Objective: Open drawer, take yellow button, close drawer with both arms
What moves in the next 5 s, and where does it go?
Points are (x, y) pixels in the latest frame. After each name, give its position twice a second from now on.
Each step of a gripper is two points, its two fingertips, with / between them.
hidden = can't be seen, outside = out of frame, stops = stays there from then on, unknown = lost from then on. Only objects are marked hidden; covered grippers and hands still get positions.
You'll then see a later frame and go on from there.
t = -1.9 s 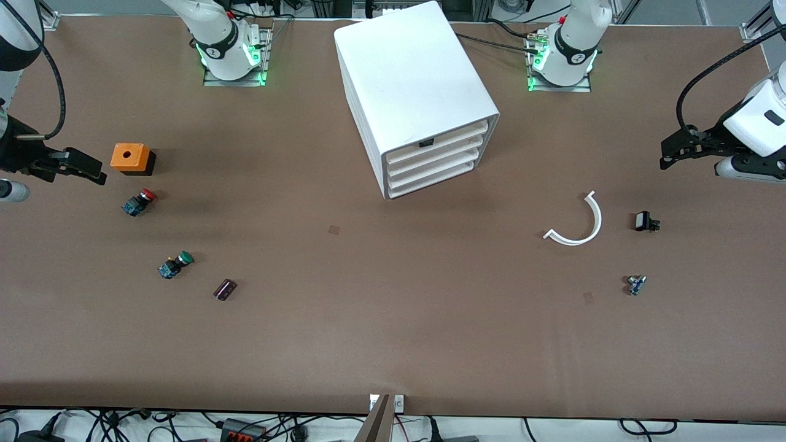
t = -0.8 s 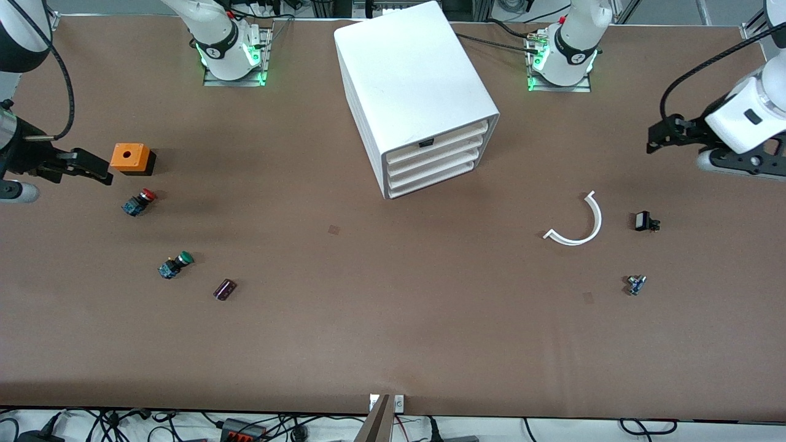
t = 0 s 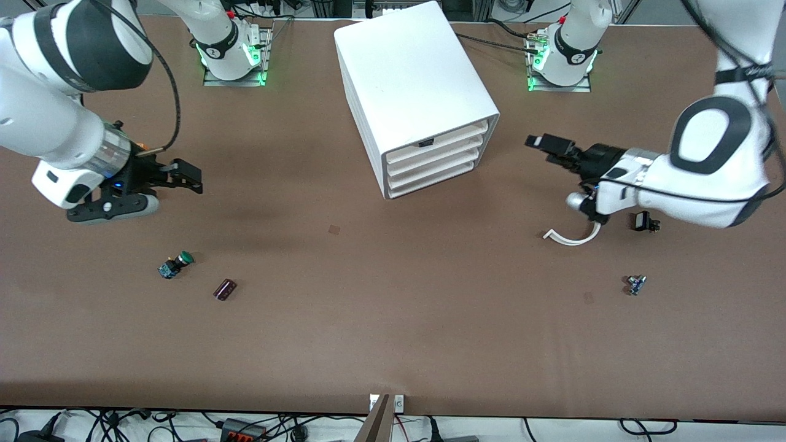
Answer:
white drawer: (420, 98) (420, 98) (420, 98) (421, 101) (426, 115) (431, 129) (437, 142) stops
yellow push button: (425, 138) (425, 138) (425, 138) (426, 139) (430, 148) (435, 157) (441, 171) stops
robot's left gripper: (527, 140)/(546, 156) (473, 147)/(477, 166) (461, 135)/(461, 149) (449, 128)/(449, 138) (447, 131)/(447, 133) (459, 159)/(459, 160) (467, 179)/(466, 185) (493, 180)/(500, 197) (540, 186)/(567, 200) (582, 209)/(620, 222) (576, 226)/(615, 232)
robot's right gripper: (156, 197)/(198, 190) (193, 201)/(236, 189) (209, 207)/(252, 194) (226, 213)/(268, 198) (243, 221)/(285, 206) (276, 220)/(318, 206) (339, 204)/(380, 191) (393, 194)/(434, 181) (422, 187)/(461, 177) (429, 187)/(465, 176) (431, 190)/(460, 181)

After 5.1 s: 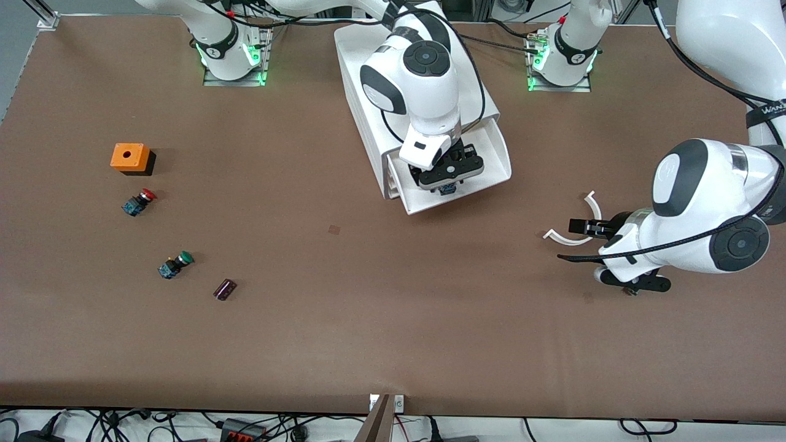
white drawer: (440, 147) (440, 147) (440, 147) (440, 147) (439, 145) (433, 131) (426, 117) (424, 110) (421, 102) stops
yellow push button: (443, 176) (443, 176) (393, 205) (287, 255) (267, 246) (257, 244) (259, 243) stops
robot's left gripper: (574, 226)/(613, 231) (574, 227)/(613, 231) (560, 229)/(599, 232) (496, 237)/(532, 232) (458, 215)/(492, 207) (443, 188)/(476, 181) (432, 168)/(465, 162) (426, 161)/(459, 155) (424, 157)/(457, 152) (457, 184)/(492, 179) (554, 209)/(592, 211)
robot's right gripper: (432, 190)/(459, 182) (436, 188)/(452, 184) (386, 212)/(405, 210) (279, 259)/(297, 259) (260, 254)/(276, 252) (246, 257)/(261, 254) (252, 250)/(266, 247) (239, 253)/(267, 247) (195, 256)/(235, 251) (133, 243)/(178, 244) (80, 232)/(125, 237)

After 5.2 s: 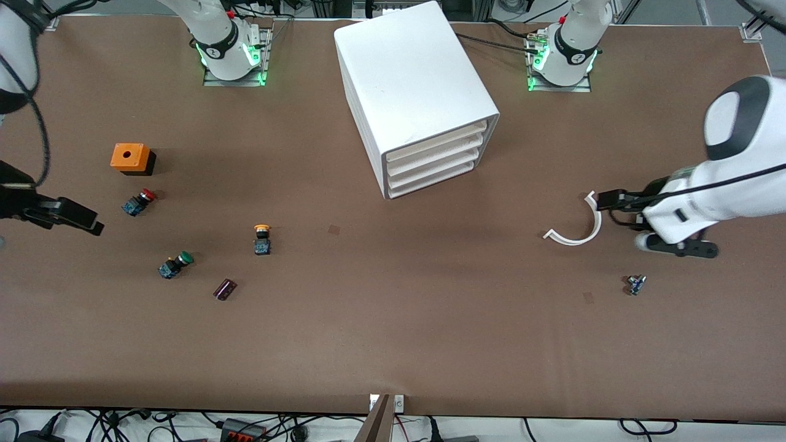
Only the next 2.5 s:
robot's left gripper: (598, 206)/(638, 212) (669, 187)/(718, 193) (679, 169)/(729, 173) (675, 166)/(723, 170) stops
robot's right gripper: (53, 224)/(98, 230) (26, 205)/(73, 210) (29, 195)/(76, 200) (43, 178)/(88, 182) (45, 174)/(90, 176) (47, 171)/(92, 173)

